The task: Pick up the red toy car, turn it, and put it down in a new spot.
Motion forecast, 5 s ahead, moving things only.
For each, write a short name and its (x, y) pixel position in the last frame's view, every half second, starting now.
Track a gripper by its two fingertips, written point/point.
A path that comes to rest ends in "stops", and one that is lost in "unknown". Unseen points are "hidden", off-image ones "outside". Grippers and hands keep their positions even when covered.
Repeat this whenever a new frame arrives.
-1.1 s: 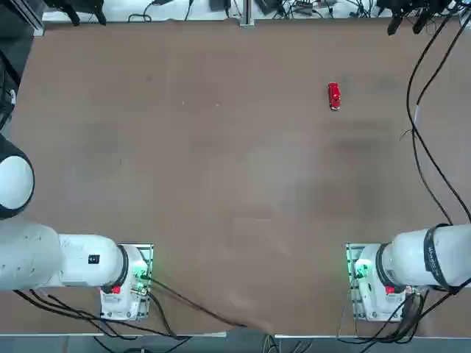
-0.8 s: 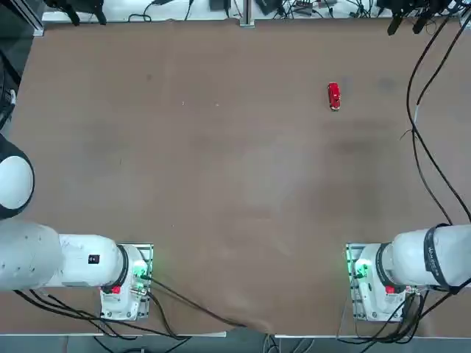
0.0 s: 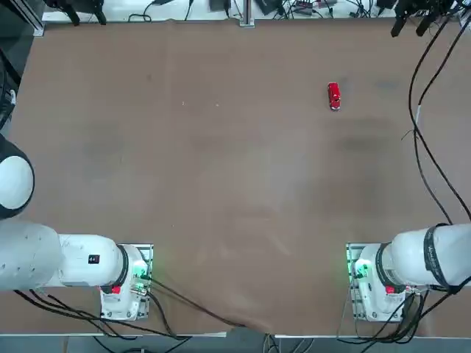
red toy car: (334, 96) (334, 96) (334, 96) (334, 96) (334, 96) (334, 96) (335, 96) (339, 93) (358, 75) (384, 54) (402, 57)
right gripper: (394, 36)/(419, 35) (392, 40)/(418, 40) (379, 57)/(402, 57) (359, 72)/(380, 71) (344, 78)/(363, 78) (330, 85)/(347, 85) (329, 91)/(343, 91) (332, 92)/(345, 91) (351, 73)/(365, 74) (378, 51)/(391, 55) (398, 52)/(408, 61)

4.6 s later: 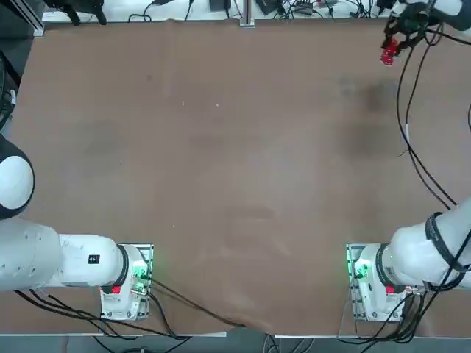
red toy car: (389, 51) (406, 59) (420, 63) (426, 62) (425, 67) stops
right gripper: (383, 48)/(397, 54) (402, 54)/(412, 64) (419, 57)/(425, 70) (426, 56)/(430, 70) (426, 61)/(429, 75) (427, 63)/(430, 77) (429, 58)/(433, 76) (431, 49)/(437, 70) (426, 35)/(441, 52) (421, 22)/(444, 34) (398, 13)/(425, 13)

